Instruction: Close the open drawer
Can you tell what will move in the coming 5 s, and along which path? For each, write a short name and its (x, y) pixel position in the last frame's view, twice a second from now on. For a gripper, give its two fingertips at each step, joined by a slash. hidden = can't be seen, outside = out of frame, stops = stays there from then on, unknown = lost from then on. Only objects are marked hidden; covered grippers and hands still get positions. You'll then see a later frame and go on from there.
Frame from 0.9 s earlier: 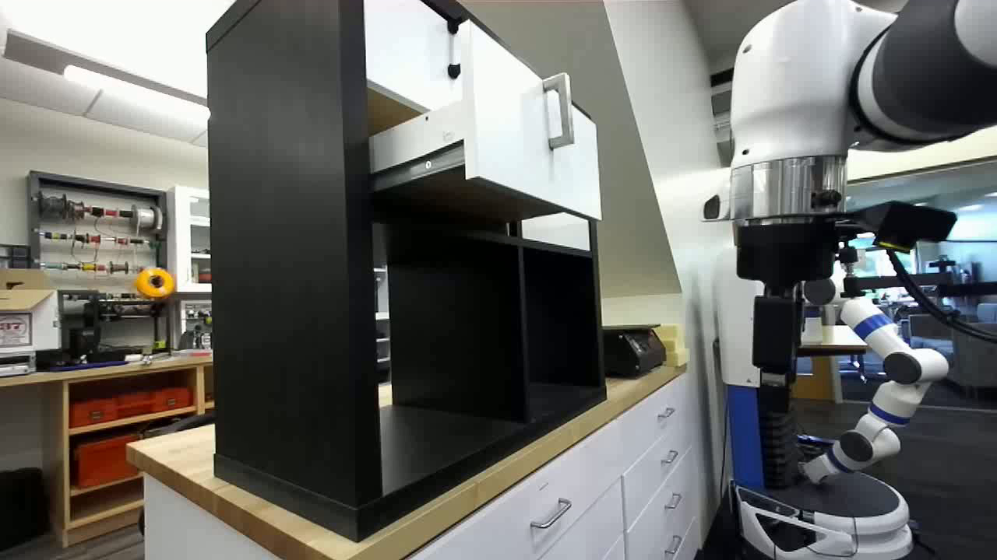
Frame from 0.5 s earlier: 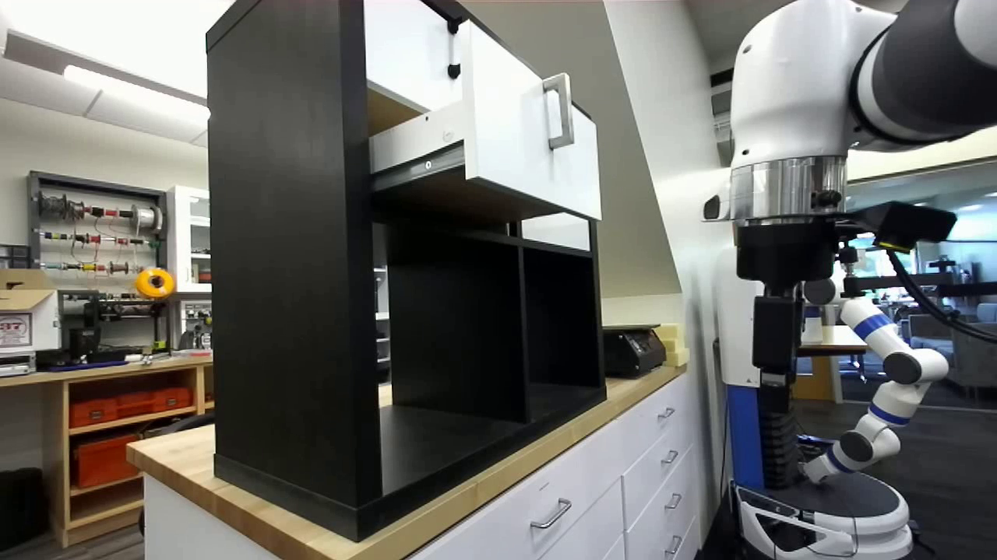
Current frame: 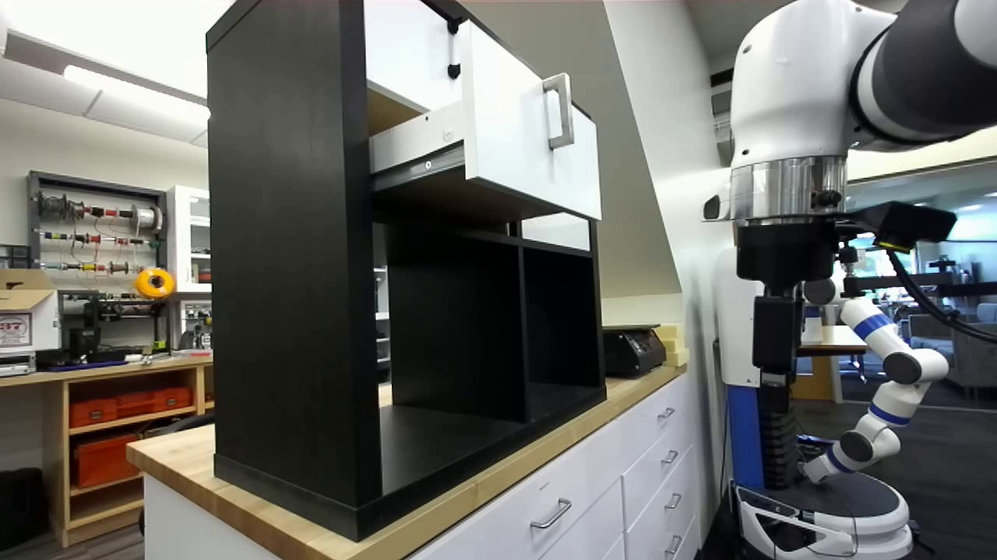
white drawer with gray handle: (497, 142) (497, 142) (497, 142) (497, 142) (497, 142) (497, 142) (497, 142) (496, 142) (492, 144) (486, 145) (478, 148)
gripper: (781, 381)/(773, 409) (776, 377)/(769, 405) (724, 325)/(711, 344) (659, 243)/(637, 247) (624, 173)/(597, 171) (605, 129)/(576, 123) (589, 108)/(559, 99) (576, 112)/(545, 102) (560, 136)/(529, 127) (545, 141)/(514, 131) (520, 151)/(489, 144)

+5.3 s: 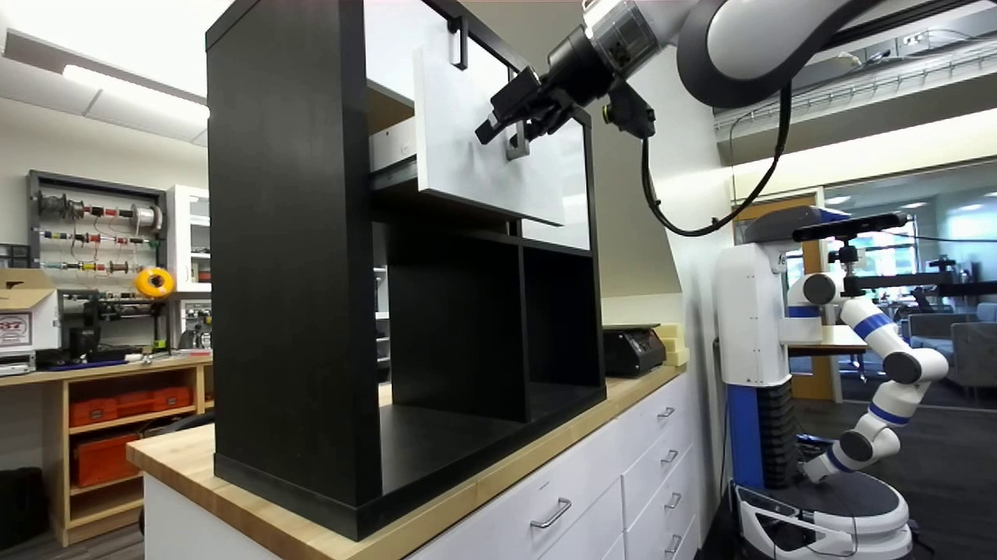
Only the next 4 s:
white drawer with gray handle: (472, 149) (464, 152) (455, 156) (445, 160) stops
gripper: (512, 145)/(481, 139) (500, 131)/(468, 127) (483, 135)/(450, 132) (462, 144)/(427, 145) (449, 152)/(413, 155) (460, 153)/(421, 156) (487, 155)/(441, 151) (550, 208)/(503, 209) (613, 266)/(569, 274)

